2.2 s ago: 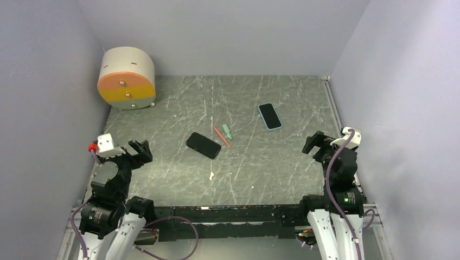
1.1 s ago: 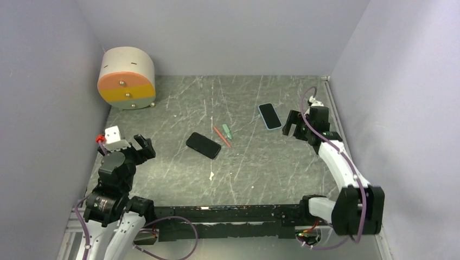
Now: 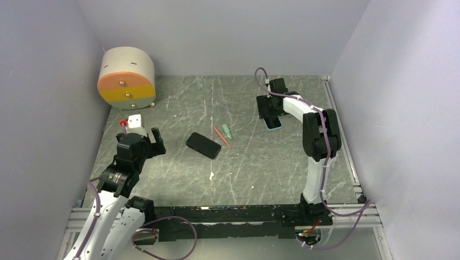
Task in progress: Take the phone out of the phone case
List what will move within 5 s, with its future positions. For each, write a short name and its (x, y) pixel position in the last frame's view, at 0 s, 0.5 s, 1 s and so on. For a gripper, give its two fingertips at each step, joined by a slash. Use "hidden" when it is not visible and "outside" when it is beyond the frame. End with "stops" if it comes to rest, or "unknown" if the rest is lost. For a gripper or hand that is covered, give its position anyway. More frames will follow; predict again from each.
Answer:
black smartphone: (270, 116) (269, 116) (268, 116) (260, 121) (245, 130) (234, 134) (227, 135) (223, 132) (215, 122) (207, 108) (206, 98)
light blue phone case: (270, 116) (269, 116) (268, 116) (260, 121) (245, 130) (234, 134) (227, 135) (223, 132) (215, 122) (207, 108) (206, 98)
robot's left gripper: (139, 143)/(162, 140) (148, 142)/(169, 140) (158, 142)/(178, 140) (166, 140)/(183, 135) (183, 137)/(197, 129) (199, 135)/(209, 125) (215, 134)/(223, 124) (222, 130)/(224, 128) (214, 122)/(215, 121) (204, 104)/(204, 103) (205, 97)/(205, 95)
robot's right gripper: (261, 118)/(279, 115) (262, 122)/(279, 118) (262, 123)/(277, 120) (251, 129)/(266, 127) (239, 133)/(252, 133) (230, 136)/(242, 136) (222, 138)/(234, 138) (219, 135)/(231, 134) (217, 128)/(229, 125) (215, 120)/(226, 119) (212, 115)/(219, 113)

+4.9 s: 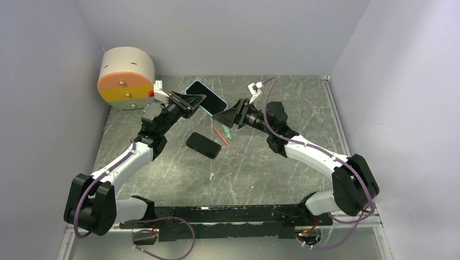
black smartphone: (206, 98) (206, 97) (205, 94) (206, 95) (205, 98) (205, 107) (205, 112) stops
light blue phone case: (206, 98) (206, 97) (205, 94) (206, 95) (205, 98) (205, 107) (205, 112) stops
robot's left gripper: (205, 97)/(205, 96) (204, 96)/(205, 95) (203, 93)/(203, 92) (205, 93)/(205, 92) (205, 95)/(205, 93) (204, 103)/(205, 103) (206, 109)/(206, 109) (205, 107)/(206, 107) (205, 105)/(205, 105) (204, 108)/(205, 108) (205, 109)/(205, 109)
robot's right gripper: (213, 116)/(220, 115) (212, 114)/(215, 113) (211, 113)/(212, 113) (211, 116)/(212, 115) (211, 122)/(212, 118) (218, 131)/(221, 120) (216, 135)/(216, 127) (214, 134)/(214, 131) stops

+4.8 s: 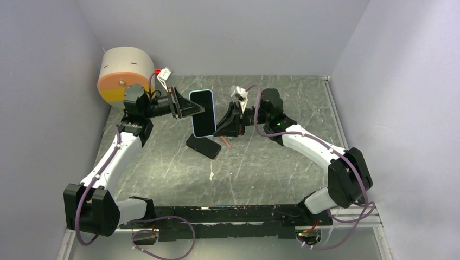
black smartphone: (203, 113) (203, 110) (205, 113) (203, 111) (203, 109) (205, 110) (206, 109) (207, 108) (208, 106) (209, 104) (211, 102)
light blue phone case: (203, 113) (203, 110) (205, 113) (203, 111) (203, 109) (205, 110) (206, 109) (207, 108) (208, 106) (209, 104) (211, 102)
robot's left gripper: (204, 109)/(205, 109) (204, 106)/(204, 106) (206, 109)/(206, 109) (205, 106)/(205, 106) (205, 104)/(205, 105) (206, 105)/(207, 106) (209, 104)/(209, 105) (210, 103)/(210, 104) (210, 101)/(210, 101) (210, 99)/(211, 99) (213, 97)/(214, 97)
robot's right gripper: (213, 134)/(213, 131) (213, 132)/(213, 129) (212, 131)/(212, 125) (215, 137)/(214, 128) (213, 131)/(212, 126) (214, 131)/(213, 128) (215, 131)/(214, 127) (212, 128)/(212, 125) (213, 125)/(214, 119) (216, 118)/(219, 113) (216, 115)/(216, 111)

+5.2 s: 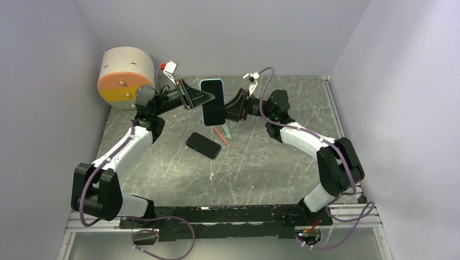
black smartphone: (213, 102) (212, 99) (213, 103) (215, 108) (219, 109) (222, 109) (223, 110) (224, 111) (225, 112) (221, 115) (213, 118)
light blue phone case: (213, 102) (212, 99) (213, 103) (215, 108) (219, 109) (223, 109) (224, 110) (225, 111) (227, 113) (236, 113) (249, 110)
robot's left gripper: (215, 97)/(215, 97) (215, 95)/(216, 95) (205, 98)/(213, 98) (196, 97)/(213, 104) (200, 106)/(217, 117) (207, 107)/(224, 122) (210, 109)/(224, 122) (211, 111)/(222, 121) (216, 117)/(216, 117) (212, 118)/(213, 118) (196, 124)/(196, 124)
robot's right gripper: (215, 114)/(216, 111) (214, 111)/(215, 111) (216, 114)/(216, 114) (219, 118)/(219, 119) (220, 117)/(221, 117) (221, 117)/(222, 118) (221, 117)/(222, 118) (221, 117)/(222, 118) (222, 118)/(223, 119) (230, 121)/(231, 122) (254, 113)/(255, 114)

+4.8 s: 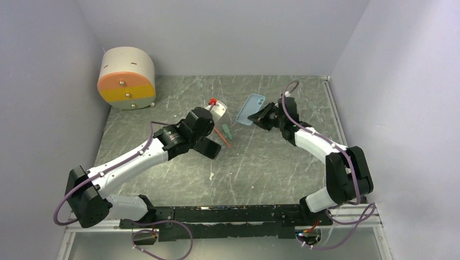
black smartphone: (215, 118) (207, 120) (206, 119) (208, 120) (213, 121) (220, 124) (227, 127) (230, 129) (231, 128) (238, 127) (248, 137)
robot's left gripper: (200, 122)/(201, 123) (195, 127)/(195, 127) (195, 126)/(195, 126) (196, 126)/(196, 127) (199, 127)/(200, 127) (208, 129)/(208, 129) (215, 134)/(216, 135) (219, 135)/(219, 135) (218, 134)/(223, 139) (207, 123)/(224, 135) (179, 126)/(199, 132)
robot's right gripper: (249, 118)/(250, 119) (250, 117)/(251, 117) (248, 121)/(250, 122) (250, 117)/(258, 120) (256, 113)/(267, 119) (230, 117)/(241, 126) (221, 121)/(230, 130) (219, 125)/(225, 130) (222, 127)/(222, 127) (240, 131)/(240, 131) (249, 138)/(249, 138)

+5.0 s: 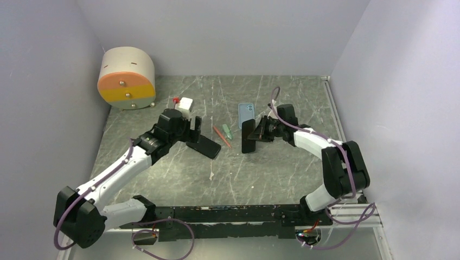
robot's left gripper: (180, 126)/(200, 131) (174, 127)/(194, 131) (173, 127)/(193, 131) (172, 127)/(192, 131) (170, 127)/(190, 130) (170, 127)/(190, 130) (169, 127)/(190, 130) (169, 127)/(190, 131) (173, 135)/(193, 132) (184, 143)/(201, 133) (189, 150)/(201, 137)
robot's right gripper: (249, 138)/(250, 138) (247, 142)/(248, 142) (246, 144)/(250, 146) (245, 139)/(261, 143) (240, 146)/(259, 146) (240, 147)/(257, 146) (243, 146)/(258, 146) (241, 145)/(259, 144) (242, 129)/(262, 127) (261, 120)/(282, 119) (262, 124)/(284, 122)

